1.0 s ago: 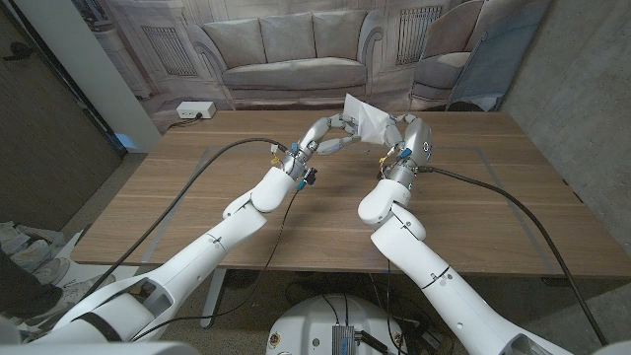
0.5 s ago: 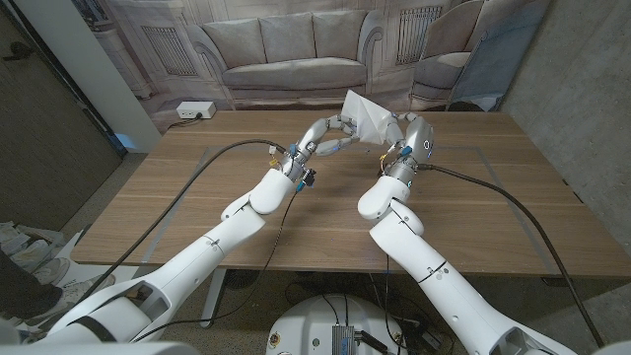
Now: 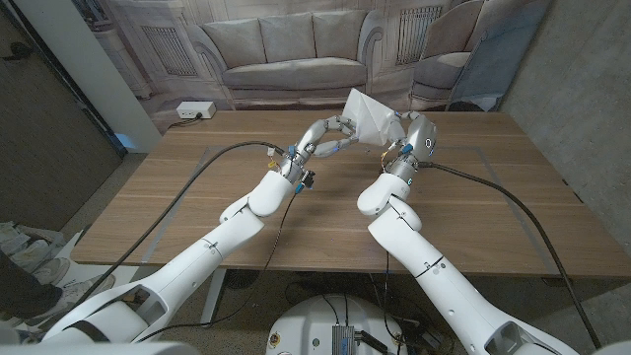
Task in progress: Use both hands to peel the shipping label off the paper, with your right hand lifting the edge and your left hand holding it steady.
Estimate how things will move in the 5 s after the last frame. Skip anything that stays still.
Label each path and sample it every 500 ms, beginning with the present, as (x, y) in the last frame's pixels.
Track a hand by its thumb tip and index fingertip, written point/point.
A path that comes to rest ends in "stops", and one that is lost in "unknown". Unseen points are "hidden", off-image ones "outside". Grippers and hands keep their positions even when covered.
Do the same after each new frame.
white paper with shipping label: (372, 118) (375, 121) (378, 123) (380, 126) (381, 128) (382, 130) (382, 129) (382, 128) (381, 127) (377, 128) (386, 113)
right robot hand: (394, 115)/(396, 112) (398, 116)/(400, 113) (402, 117)/(404, 114) (406, 118)/(408, 115) (408, 119)/(410, 117) (411, 121)/(413, 119) (411, 121)/(414, 119) (414, 115)/(415, 118) (413, 114)/(414, 118) (409, 117)/(407, 121) (409, 118)/(404, 122)

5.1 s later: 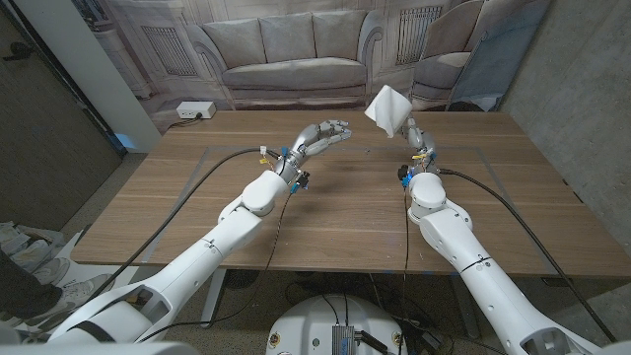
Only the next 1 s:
white paper with shipping label: (388, 109) (412, 125) (407, 123)

